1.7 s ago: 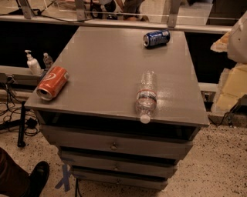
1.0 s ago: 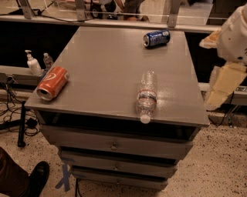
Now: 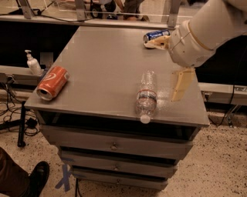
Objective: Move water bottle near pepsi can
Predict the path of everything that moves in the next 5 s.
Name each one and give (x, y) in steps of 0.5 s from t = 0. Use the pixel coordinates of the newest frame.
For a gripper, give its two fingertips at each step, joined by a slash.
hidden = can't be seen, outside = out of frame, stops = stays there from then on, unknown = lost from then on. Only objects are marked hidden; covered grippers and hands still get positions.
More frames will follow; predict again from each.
clear plastic water bottle: (147, 96) (147, 96) (147, 96) (147, 96) (147, 96) (147, 96) (147, 96) (147, 96) (147, 96) (149, 89) (151, 82)
robot gripper: (144, 45)/(173, 101) (140, 45)/(174, 99) (135, 47)/(176, 97) (131, 50)/(179, 95) (128, 54)/(181, 91) (134, 58)/(185, 91) (136, 65)/(186, 94) (136, 72)/(183, 98) (134, 79)/(175, 101) (141, 73)/(174, 92) (149, 68)/(173, 83)

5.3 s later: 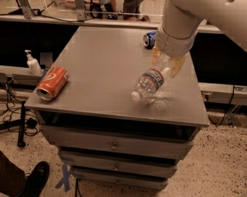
clear plastic water bottle: (153, 78) (153, 76) (156, 70) (160, 63) (161, 59) (160, 54) (161, 47) (162, 48) (163, 49) stops
robot gripper: (154, 64)/(172, 77) (154, 62)/(172, 76) (157, 58)/(173, 72) (161, 53)/(175, 68) (165, 50)/(176, 64) (167, 46)/(175, 61) (170, 40)/(177, 55) (170, 41)/(177, 56) (172, 41)/(178, 57) stops

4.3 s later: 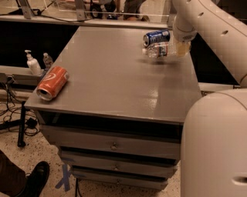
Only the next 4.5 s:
robot gripper: (173, 42)/(179, 57) (173, 41)/(179, 56) (173, 40)/(179, 56) (173, 39)/(178, 55) (174, 36)/(179, 54) (177, 30)/(184, 57) (179, 24)/(188, 60) (186, 18)/(193, 61) (200, 15)/(202, 60) (214, 13)/(216, 61)

